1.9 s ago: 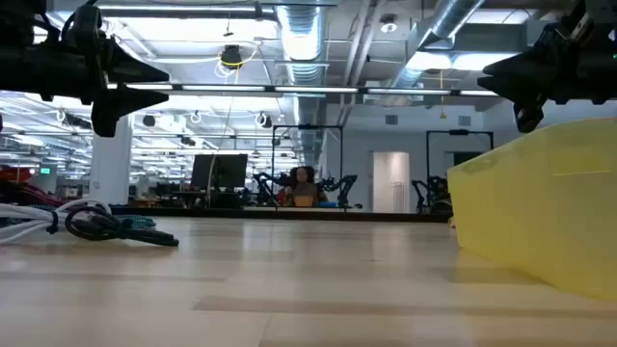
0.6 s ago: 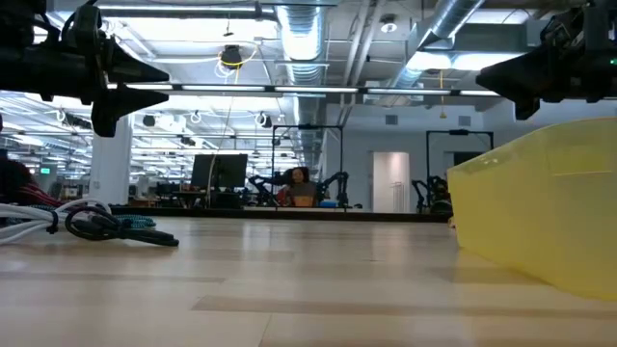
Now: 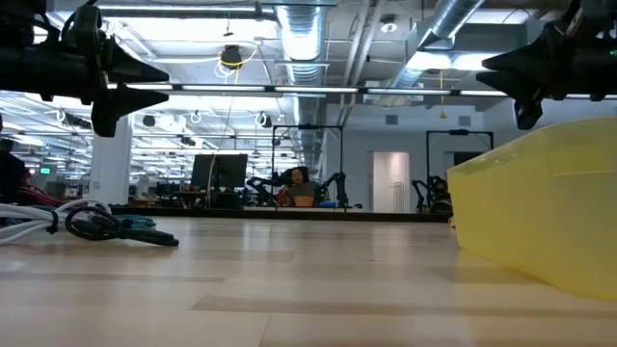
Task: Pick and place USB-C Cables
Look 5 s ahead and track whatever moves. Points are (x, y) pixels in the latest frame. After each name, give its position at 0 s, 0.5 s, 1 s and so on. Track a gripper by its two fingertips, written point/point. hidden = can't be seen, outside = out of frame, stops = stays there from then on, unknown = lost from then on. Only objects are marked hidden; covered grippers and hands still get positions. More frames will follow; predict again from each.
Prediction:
robot's left gripper: (168, 96)/(169, 80) (168, 96)/(169, 80) (167, 95)/(169, 77) (163, 101)/(168, 86) (179, 88)/(179, 75) (167, 132)/(160, 130) (127, 168)/(105, 168) (94, 198)/(65, 201) (103, 204)/(76, 207) (105, 209)/(79, 212) (83, 223)/(59, 226)
robot's right gripper: (483, 64)/(478, 78) (483, 65)/(478, 81) (483, 83)/(479, 98) (480, 94)/(478, 107) stops

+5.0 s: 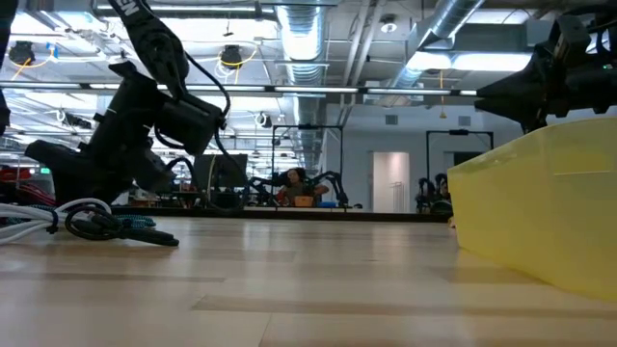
dark red coiled cable: (50, 200) (95, 188) (139, 176) (222, 130) (288, 67) (340, 31) (370, 34) (384, 20) (394, 10) (395, 10) (398, 5)
robot's left gripper: (83, 223)/(62, 225) (82, 219)/(79, 220) (140, 195)/(140, 195) (264, 109)/(264, 109) (322, 23)/(322, 22) (347, 14)/(348, 13) outside outside outside outside outside
robot's right gripper: (479, 97)/(478, 109) (479, 96)/(478, 109) (479, 96)/(478, 109) (479, 96)/(478, 109) (479, 93)/(477, 105) (477, 82)/(476, 92) (467, 60)/(468, 75) (425, 55)/(424, 71) outside outside outside/(387, 7)

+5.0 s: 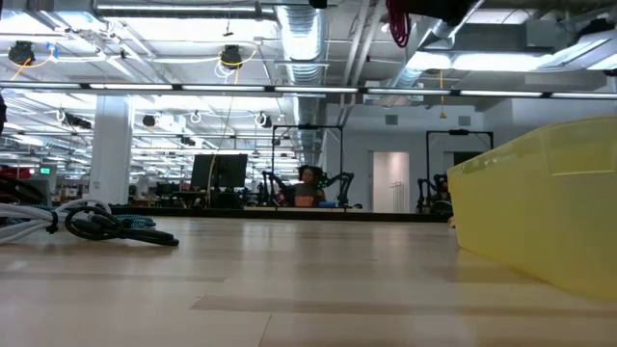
dark red coiled cable: (398, 5) (398, 5) (401, 8) (424, 11) (484, 40) (548, 56) (493, 60) (516, 55) (580, 44) (555, 83) (570, 91)
robot's left gripper: outside outside outside (375, 8)/outside (348, 41)/(353, 17) (350, 31)/(350, 6) (367, 23)/(371, 2) (361, 36)/(366, 19) (362, 33)/(366, 14) (362, 29)/(369, 4) (361, 33)/(369, 12)
robot's right gripper: outside/(387, 7) outside outside outside (470, 42)/(470, 42) (573, 66)/(573, 66) (461, 61)/(463, 63) (517, 61)/(519, 62) outside (571, 120)/(564, 119) (594, 109)/(585, 109)

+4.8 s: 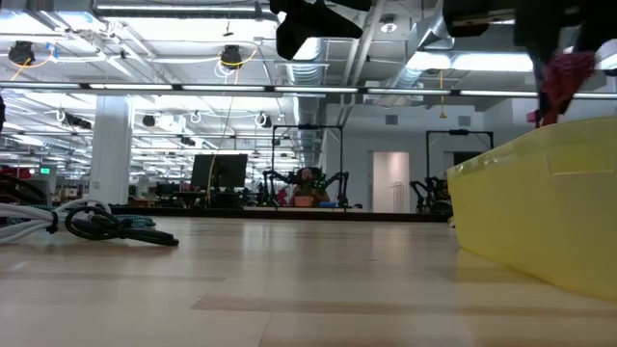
dark red coiled cable: (562, 89) (582, 94) (601, 100) (599, 147) (580, 147) (574, 183) (575, 211) (577, 234) (578, 253) stops
robot's left gripper: (361, 33)/(369, 12) (363, 27)/(369, 5) (363, 24)/(369, 2) (362, 27)/(367, 5) (362, 27)/(367, 7) (350, 44)/(355, 27) (348, 48)/(353, 32) (345, 50)/(349, 34) (275, 66)/(275, 49) (198, 132)/(195, 126) (169, 189)/(158, 188)
robot's right gripper: (571, 116)/(561, 116) outside outside (612, 185)/(596, 184) (588, 190)/(574, 188) (570, 208)/(557, 207) (574, 231)/(562, 229) (567, 230)/(520, 221) (506, 145)/(456, 144) (514, 90)/(477, 104) (574, 38)/(516, 72)

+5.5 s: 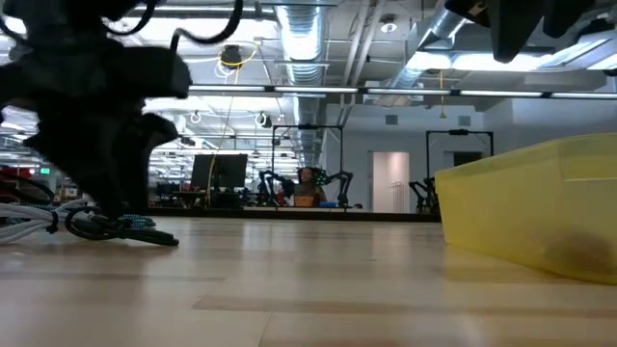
black coiled cable: (120, 227) (121, 228) (129, 229) (251, 88) (231, 10) hidden hidden hidden hidden hidden hidden
robot's left gripper: (142, 213)/(120, 216) (124, 253)/(101, 261) (142, 244)/(141, 244) (265, 87)/(265, 87) (251, 6)/(252, 5) outside outside outside outside outside outside
robot's right gripper: (558, 35)/(504, 65) (545, 18)/(492, 52) (510, 1)/(462, 37) outside/(342, 17) outside outside outside outside outside outside outside

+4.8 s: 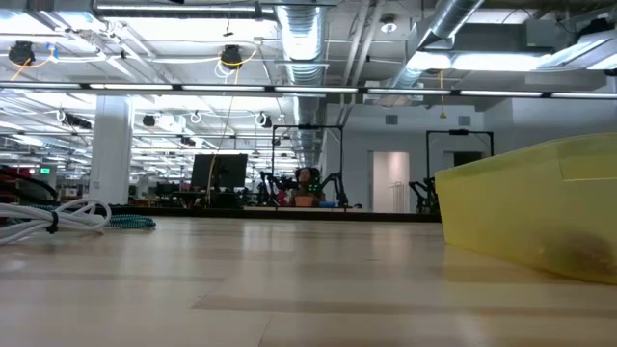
black coiled cable: hidden (494, 35) (579, 127) (605, 132) (597, 142) (601, 185) (603, 221) (601, 241) (600, 249) stops
robot's left gripper: outside outside outside (258, 3)/outside (262, 12)/outside (266, 26)/(283, 5) (265, 30)/(282, 10) (269, 31)/(284, 9) (269, 31)/(284, 9) (270, 30)/(285, 7) (267, 42)/(281, 17)
robot's right gripper: outside (477, 26)/(477, 26) (593, 117)/(592, 117) outside outside outside outside outside/(612, 240) outside/(560, 233) outside/(533, 150) (465, 9)/(406, 36)

